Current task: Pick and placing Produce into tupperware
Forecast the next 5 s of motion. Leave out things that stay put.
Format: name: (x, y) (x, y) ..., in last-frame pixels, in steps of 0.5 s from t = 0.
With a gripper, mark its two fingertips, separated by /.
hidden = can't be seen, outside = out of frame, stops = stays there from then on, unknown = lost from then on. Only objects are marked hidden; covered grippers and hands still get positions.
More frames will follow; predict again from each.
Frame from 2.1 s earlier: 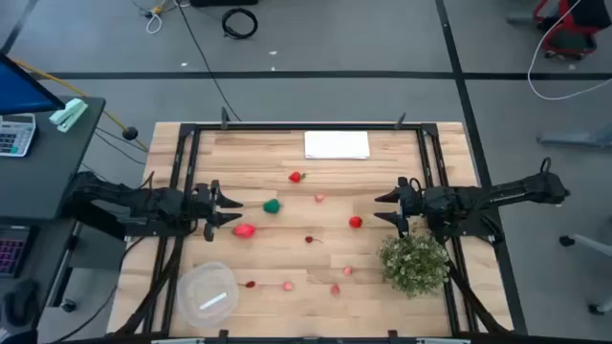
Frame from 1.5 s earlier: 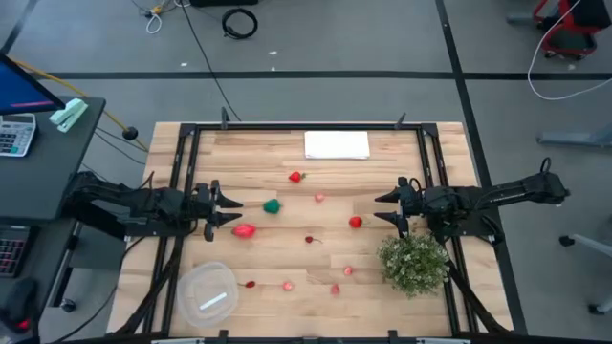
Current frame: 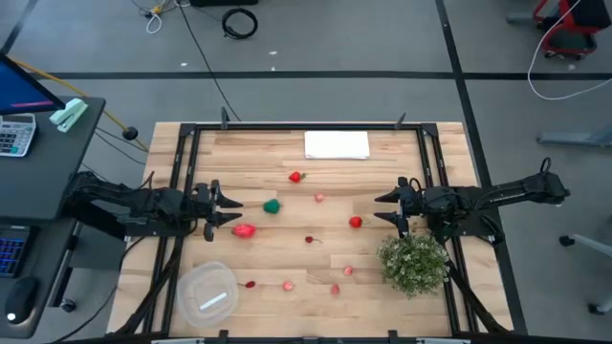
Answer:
robot's left gripper: (243, 206)/(242, 215) (243, 206)/(242, 215) (243, 207)/(242, 214) (243, 207)/(242, 214) (243, 199)/(243, 206) (231, 172)/(232, 179) (242, 206)/(244, 212) (245, 211)/(248, 224) (244, 217)/(245, 231) (242, 226)/(242, 241) (245, 227)/(244, 242)

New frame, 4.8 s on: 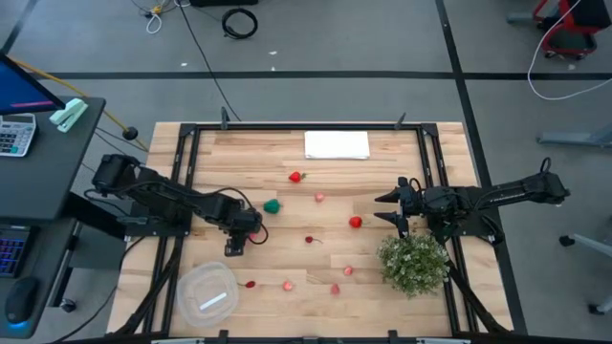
large pink-red toy strawberry: (244, 230) (244, 230) (245, 230) hidden hidden hidden hidden (190, 288) stops
robot's left gripper: (244, 227)/(243, 242) (246, 227)/(246, 242) (247, 229)/(248, 241) (246, 236)/(248, 248) (236, 251)/(238, 264) (199, 271)/(206, 286) (218, 270)/(223, 283) (254, 225)/(256, 239) (270, 195)/(271, 212) stops

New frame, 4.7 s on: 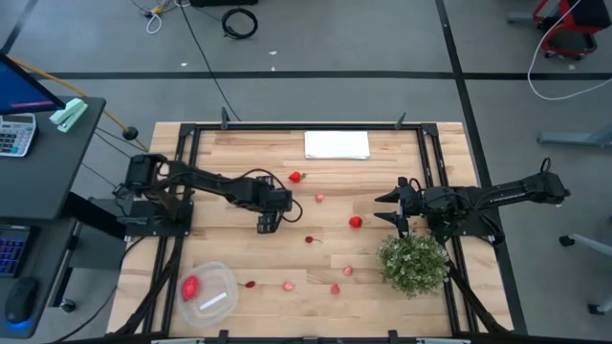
robot's left gripper: (273, 197)/(273, 214) (272, 196)/(274, 210) (252, 202)/(253, 215) (216, 239)/(218, 252) (212, 286)/(214, 301) (205, 270)/(209, 288) (215, 273)/(219, 291) (264, 226)/(269, 242) (284, 188)/(288, 202) (305, 176)/(309, 188) (305, 167)/(308, 180)

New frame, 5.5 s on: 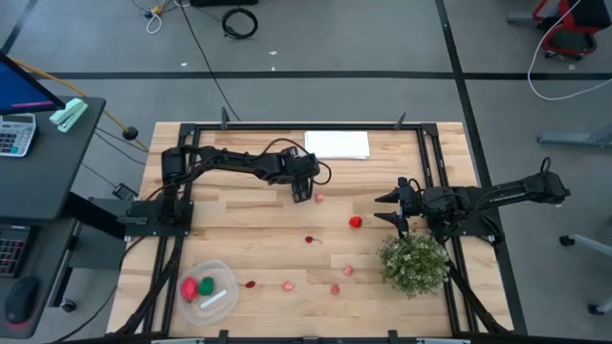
robot's left gripper: (302, 168)/(305, 181) (292, 170)/(291, 183) (294, 167)/(294, 180) (298, 165)/(299, 177) (301, 167)/(301, 180) (303, 167)/(303, 182) (304, 170)/(305, 184) (302, 174)/(305, 185) (282, 186)/(285, 197) (258, 225)/(259, 231) (265, 219)/(266, 229)

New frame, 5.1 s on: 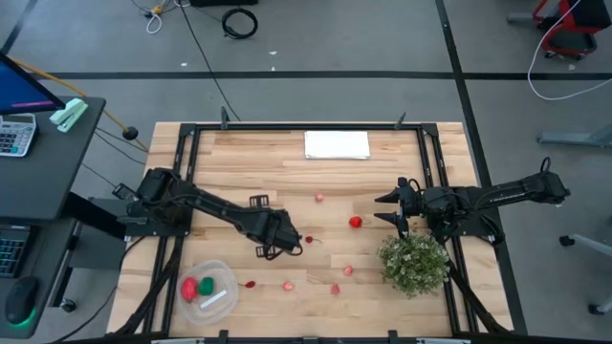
robot's left gripper: (265, 218)/(266, 228) (276, 219)/(276, 227) (277, 228)/(277, 234) (265, 227)/(264, 239) (254, 220)/(252, 231) (257, 221)/(256, 232) (257, 224)/(257, 232) (256, 230)/(256, 235) (264, 231)/(263, 237) (257, 229)/(256, 235) (257, 230)/(257, 234)

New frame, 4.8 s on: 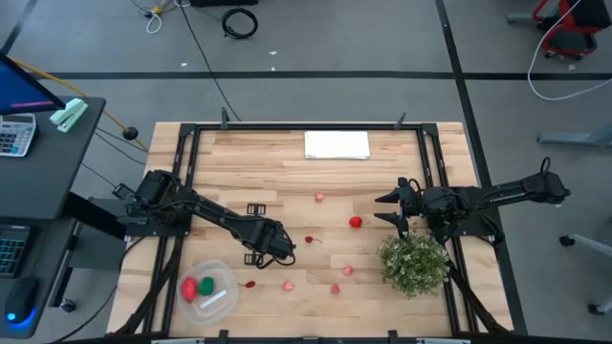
robot's left gripper: (257, 229)/(256, 234) (256, 234)/(256, 234) (231, 259)/(231, 260) (207, 285)/(207, 285) (212, 273)/(212, 278) (206, 280)/(206, 288) (258, 287)/(259, 292) (266, 282)/(267, 284) (268, 277)/(269, 278) (259, 245)/(259, 245) (257, 230)/(257, 230)
robot's right gripper: (374, 215)/(374, 201) (374, 215)/(374, 201) (374, 215)/(374, 201) (374, 215)/(374, 201) (374, 215)/(374, 201) (374, 215)/(374, 201) (374, 215)/(374, 201) (374, 215)/(374, 201) (376, 184)/(378, 176) (375, 181)/(375, 172) (342, 205)/(346, 190)

